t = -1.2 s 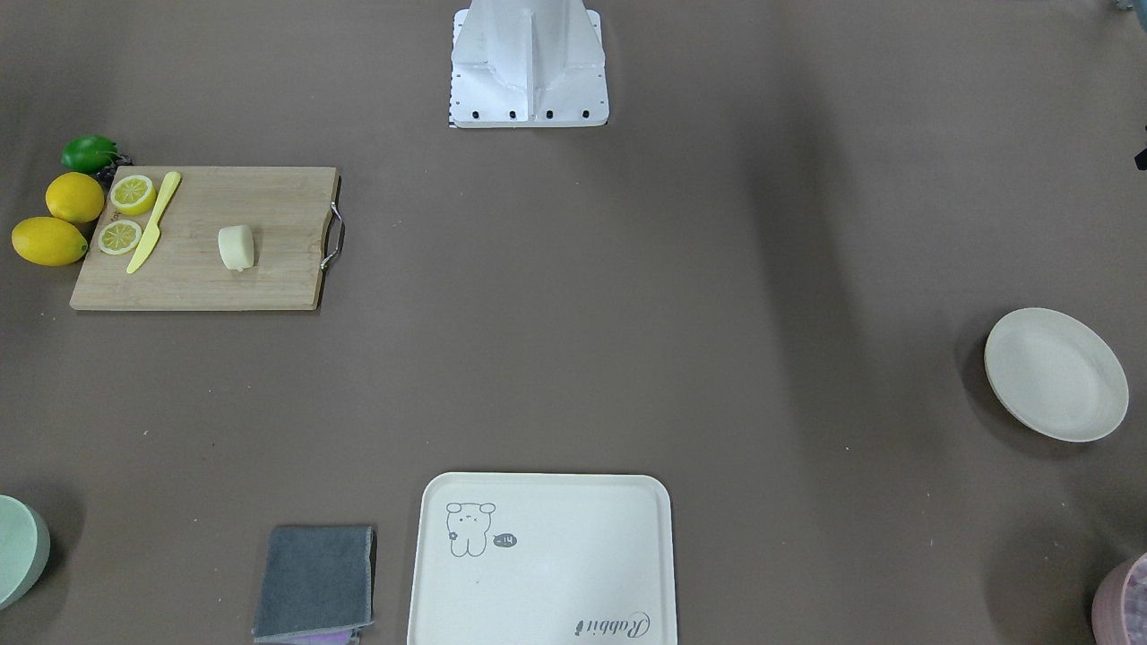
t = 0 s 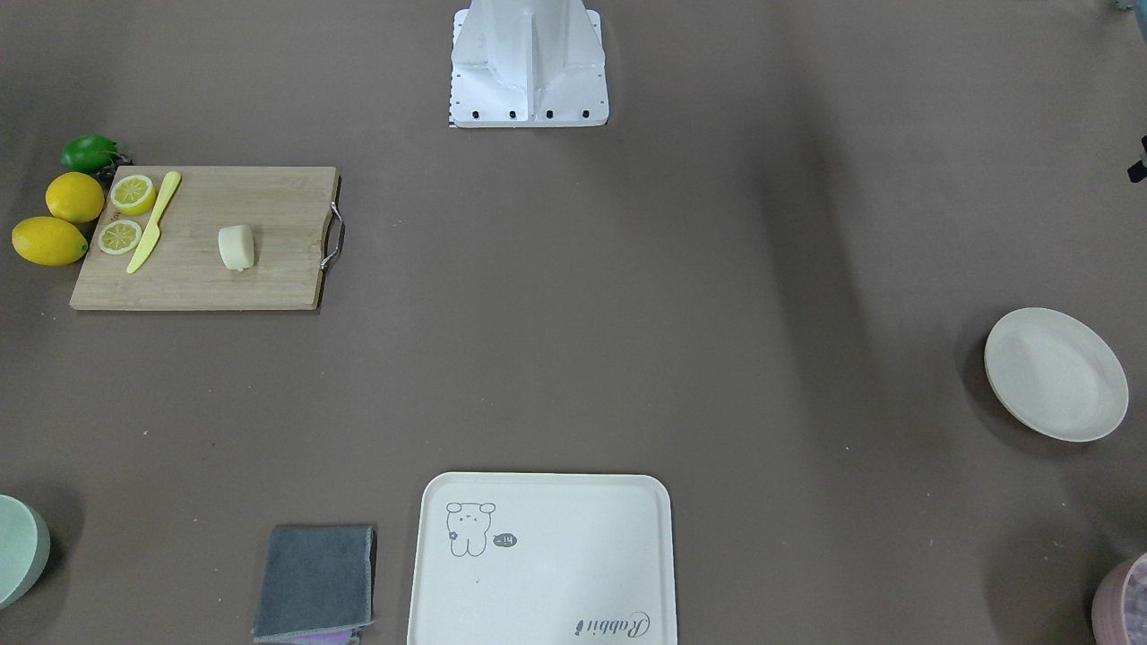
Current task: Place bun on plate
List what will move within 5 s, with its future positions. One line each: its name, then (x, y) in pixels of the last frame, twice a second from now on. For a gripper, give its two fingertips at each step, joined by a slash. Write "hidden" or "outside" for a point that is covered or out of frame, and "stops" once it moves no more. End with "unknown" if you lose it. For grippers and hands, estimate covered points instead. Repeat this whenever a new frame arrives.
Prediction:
round cream plate: (1056, 374) (1056, 374) (1056, 374) (1056, 374) (1056, 374) (1056, 374) (1056, 374) (1057, 371) (991, 359) (872, 341) (752, 322)
robot's left gripper: outside/(1133, 179) outside/(1134, 199) outside outside/(1119, 279) (1145, 305)/(1091, 310) (1125, 328)/(1071, 335) (1120, 330)/(1072, 338) (1106, 332)/(1080, 338) (1093, 337)/(1088, 338) (1072, 353)/(1068, 353) (894, 310)/(891, 311)

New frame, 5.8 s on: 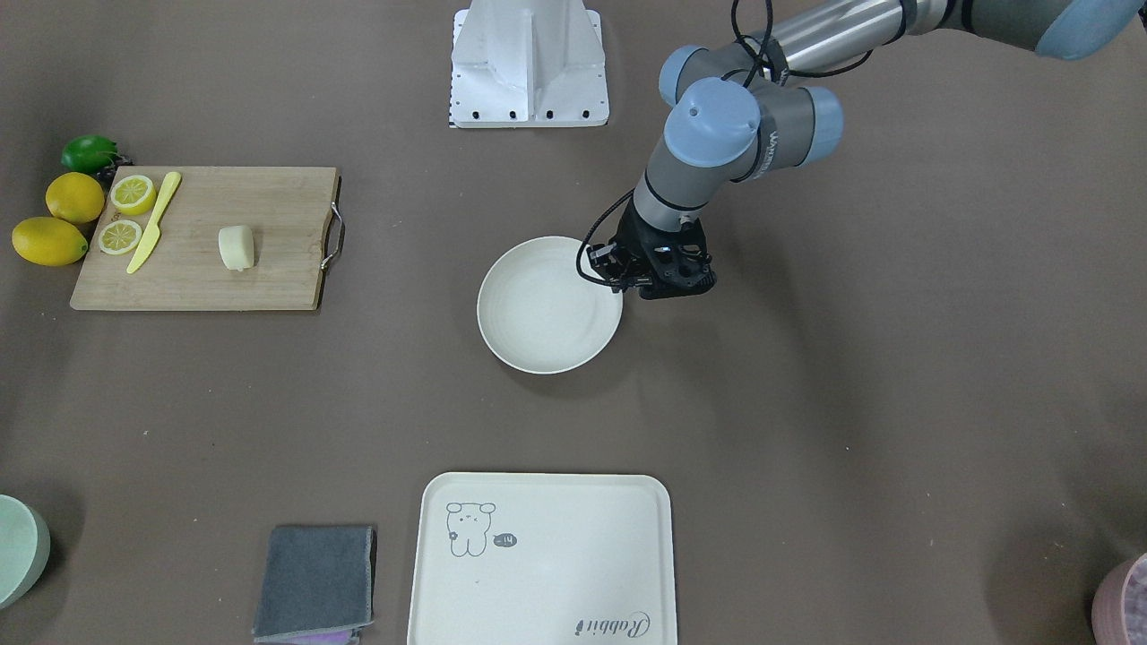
small pale bun: (237, 247) (237, 247) (237, 247) (237, 247) (237, 248) (238, 249) (321, 264) (431, 285) (481, 294) (519, 300) (528, 302)
robot's left gripper: (618, 286)/(615, 287) (598, 291)/(593, 291) (620, 287)/(573, 291) (628, 285)/(572, 290) (630, 285)/(573, 290) (632, 286)/(576, 291) (659, 287)/(603, 290) (769, 263)/(714, 265) (854, 251)/(799, 252) (856, 250)/(802, 251) (851, 260)/(796, 261)
robot's right gripper: outside (46, 238)/outside (165, 244)/(104, 262) (238, 248)/(181, 264) (260, 244)/(210, 258) (257, 245)/(229, 253) (276, 262)/(270, 264) (421, 284)/(415, 286) (521, 305)/(512, 307) (530, 302)/(512, 306) (538, 301)/(513, 306)

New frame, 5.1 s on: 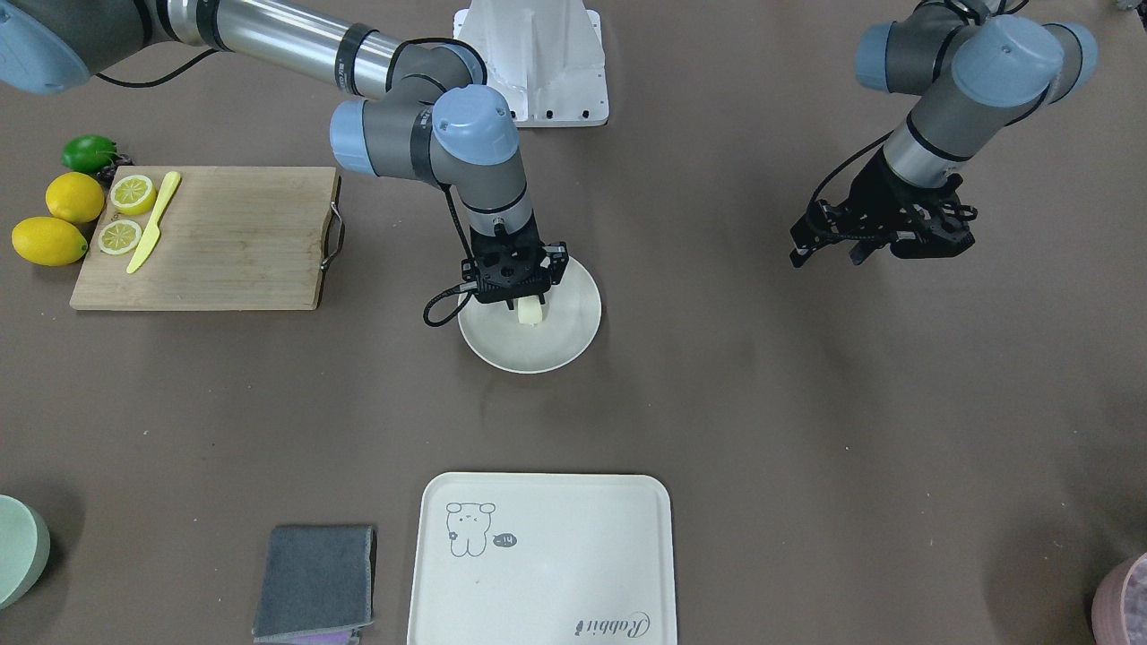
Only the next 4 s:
robot's left gripper: (851, 260)/(796, 262) (862, 259)/(807, 260) (1011, 249)/(953, 241) outside/(1114, 188) outside outside outside outside outside
robot's right gripper: (539, 301)/(511, 306) (546, 298)/(485, 309) (343, 317)/(272, 334) (2, 304)/outside outside outside outside outside outside

